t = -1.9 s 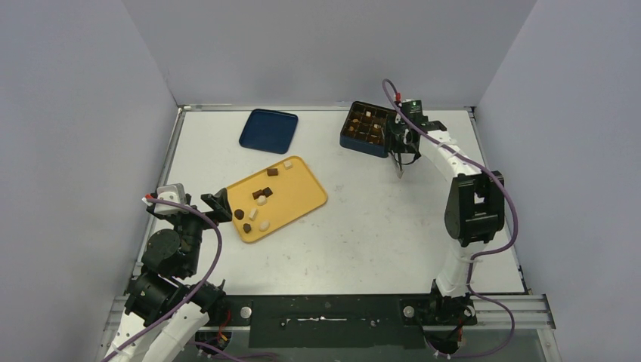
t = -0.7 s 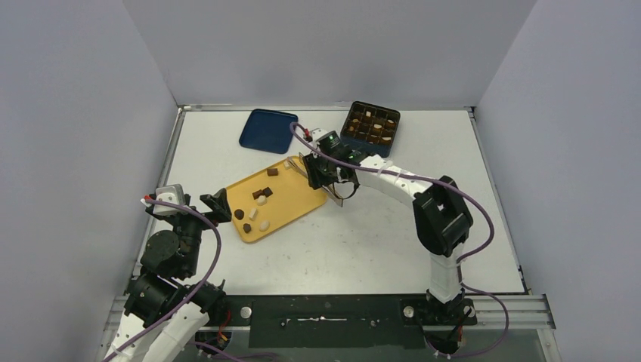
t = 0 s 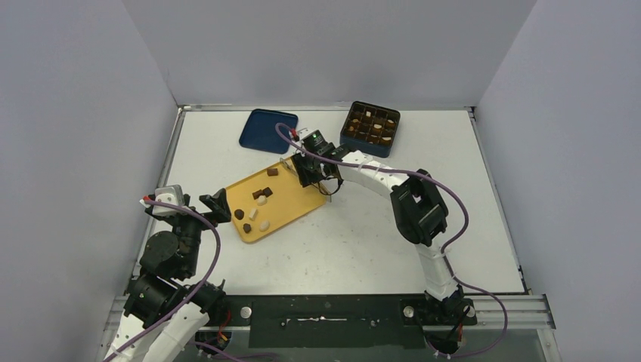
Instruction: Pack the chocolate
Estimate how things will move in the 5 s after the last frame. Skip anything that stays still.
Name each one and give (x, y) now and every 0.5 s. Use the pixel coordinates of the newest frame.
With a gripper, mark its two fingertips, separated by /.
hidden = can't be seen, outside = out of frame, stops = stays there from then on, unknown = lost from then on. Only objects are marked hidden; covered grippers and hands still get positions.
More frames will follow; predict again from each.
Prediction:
metal tongs: (307, 180) (307, 181) (313, 178) (339, 166) (364, 154) (383, 150) (389, 151) (394, 152) (396, 152) (378, 154) (345, 165)
white square chocolate: (287, 164) (287, 163) (295, 158) (323, 143) (352, 128) (371, 122) hidden hidden hidden hidden hidden
robot's right gripper: (303, 182)/(313, 178) (303, 183)/(310, 180) (305, 184)/(310, 181) (309, 169)/(314, 167) (354, 150)/(360, 149) (390, 151)/(396, 151) (389, 154)/(396, 154) (389, 155)/(398, 156) (390, 155)/(399, 156) (374, 157)/(383, 156) (327, 170)/(335, 166)

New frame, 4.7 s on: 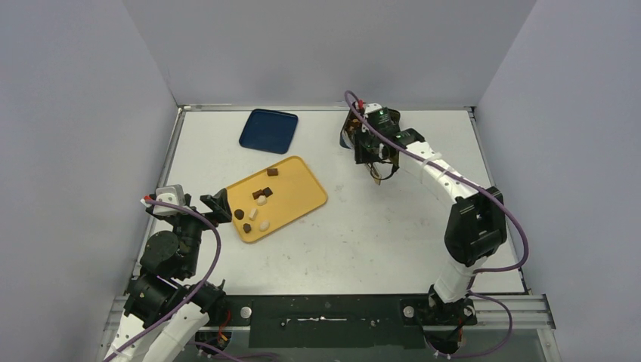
metal tongs: (362, 156) (334, 170) (308, 183) (301, 187) (296, 189) (297, 187) (307, 181) (342, 162) (361, 161) (380, 160) (386, 160)
brown rectangular chocolate: (272, 172) (272, 172) (272, 172) (272, 172) (272, 172) (273, 171) (282, 161) (323, 138) (347, 138) (370, 137) (377, 138)
robot's right gripper: (357, 158)/(366, 157) (315, 182)/(323, 177) (306, 188)/(314, 183) (295, 189)/(303, 183) (294, 192)/(300, 187) (296, 192)/(300, 189) (303, 183)/(308, 180) (342, 161)/(347, 159) (374, 156)/(379, 155) (380, 158)/(386, 158) (380, 158)/(387, 158)

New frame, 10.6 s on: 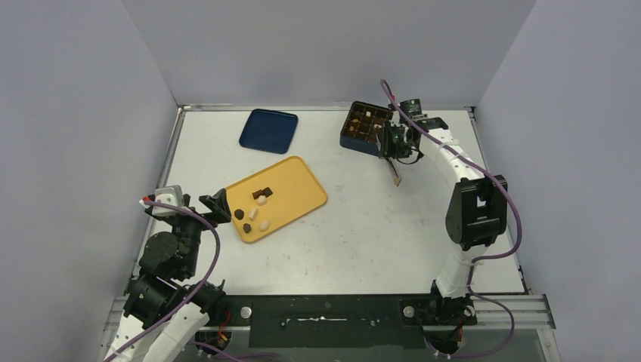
metal tongs: (388, 159) (356, 156) (311, 183) (298, 196) (298, 202) (300, 199) (324, 170) (369, 150) (372, 153) stops
dark square chocolate: (267, 191) (267, 191) (267, 191) (267, 189) (267, 187) (274, 181) (300, 146) (352, 123) (357, 126) (360, 131) (360, 132)
robot's right gripper: (382, 157)/(388, 157) (351, 158)/(357, 157) (301, 191)/(308, 187) (295, 208)/(302, 201) (294, 208)/(300, 203) (298, 204)/(302, 200) (322, 172)/(327, 169) (370, 151)/(375, 150) (370, 154)/(376, 154) stops

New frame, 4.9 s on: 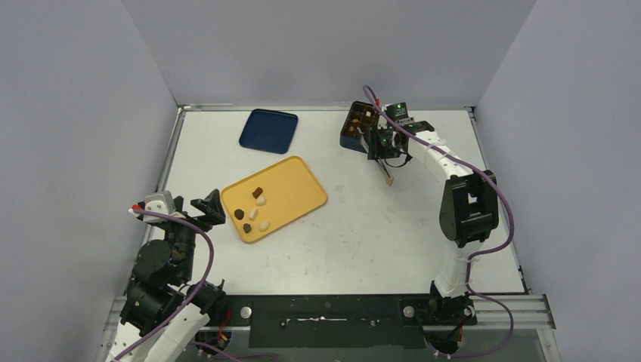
metal tongs: (375, 156) (375, 155) (378, 157) (382, 158) stops

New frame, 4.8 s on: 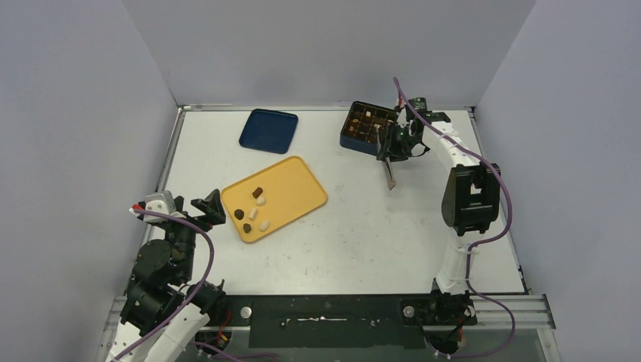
metal tongs: (385, 158) (387, 155) (375, 160) (343, 178) (311, 196) (293, 207) (290, 211) (291, 210) (293, 208) (299, 202) (330, 169)
white round chocolate: (261, 200) (261, 200) (261, 200) (261, 200) (261, 200) (261, 200) (260, 199) (261, 196) (262, 193) (268, 185) (306, 146)
robot's right gripper: (380, 159)/(385, 160) (383, 156)/(388, 157) (380, 157)/(386, 159) (312, 182)/(319, 178) (295, 206)/(302, 199) (291, 219)/(298, 211) (288, 217)/(294, 210) (289, 216)/(294, 210) (292, 216)/(296, 211) (296, 207)/(300, 203) (334, 168)/(340, 165)

